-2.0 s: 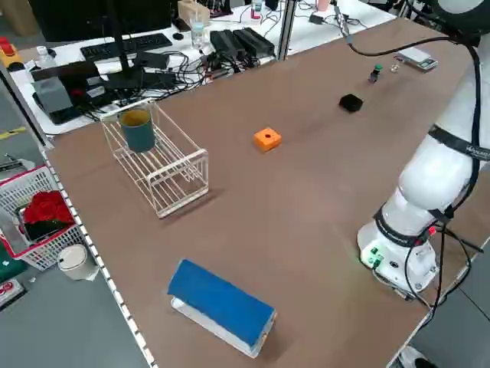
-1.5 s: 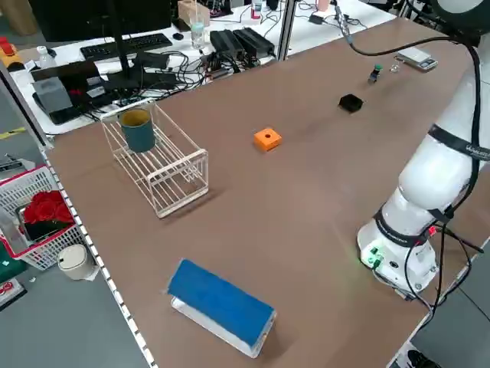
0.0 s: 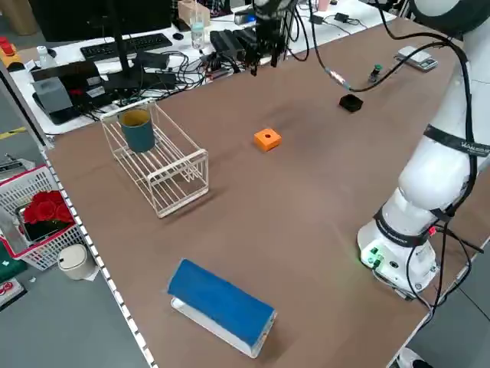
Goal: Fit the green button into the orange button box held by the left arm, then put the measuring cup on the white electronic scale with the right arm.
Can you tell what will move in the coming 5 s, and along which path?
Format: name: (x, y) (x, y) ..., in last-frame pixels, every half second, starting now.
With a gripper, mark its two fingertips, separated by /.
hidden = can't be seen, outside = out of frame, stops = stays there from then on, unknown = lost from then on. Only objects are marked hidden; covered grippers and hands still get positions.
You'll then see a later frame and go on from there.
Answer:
left gripper: (254, 75)/(274, 66) (257, 104)/(276, 95) (258, 117)/(276, 108) (258, 127)/(276, 117) (259, 136)/(276, 126) (258, 139)/(276, 129) stops
right gripper: outside outside outside outside (371, 54)/(383, 56) (372, 60)/(383, 61) (372, 67)/(384, 68) (372, 69)/(382, 70) stops

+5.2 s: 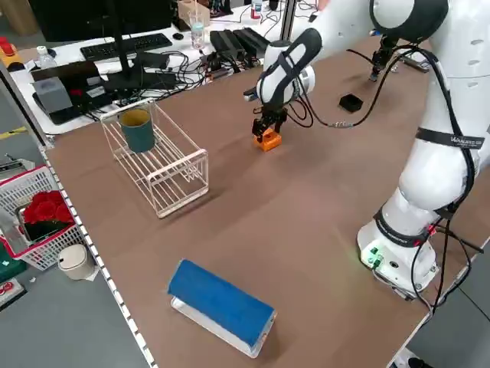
orange button box: (267, 139) (268, 139) (269, 134) (269, 113) (270, 91) (273, 83) (277, 78) (278, 77) stops
green push button: (375, 74) (376, 71) (376, 71) (369, 74) (362, 78) (358, 85) (356, 91) (354, 95) stops
left gripper: (260, 142)/(277, 133) (260, 144)/(277, 134) (260, 140)/(276, 130) (260, 118)/(277, 108) (260, 96)/(277, 86) (263, 88)/(280, 78) (267, 84)/(283, 73) (269, 82)/(285, 71) stops
right gripper: (373, 71)/(379, 73) (374, 69)/(380, 70) (374, 67)/(380, 69) (367, 71)/(373, 73) (360, 75)/(366, 77) (356, 82)/(362, 83) (353, 89)/(359, 91) (352, 93)/(358, 95) stops

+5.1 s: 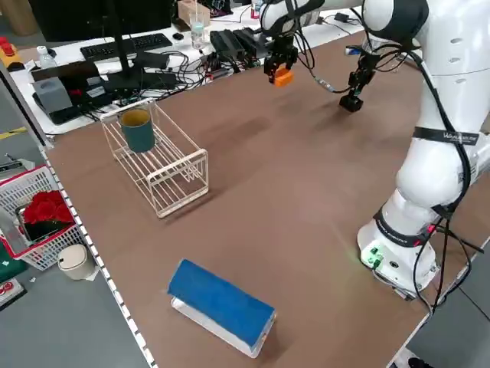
orange button box: (281, 77) (287, 71) (295, 66) (311, 65) (326, 65) (340, 70) (354, 76) (356, 78) (355, 81) (355, 84) (355, 87)
left gripper: (272, 82)/(288, 71) (278, 76)/(293, 65) (286, 71)/(301, 60) (302, 70)/(317, 59) (318, 71)/(332, 59) (333, 75)/(347, 65) (347, 80)/(362, 71) (349, 82)/(364, 74) (348, 85)/(363, 76) (348, 88)/(362, 79) (348, 91)/(363, 83)
right gripper: (351, 95)/(358, 97) (350, 87)/(361, 89) (350, 80)/(364, 82) outside outside outside outside outside outside outside outside

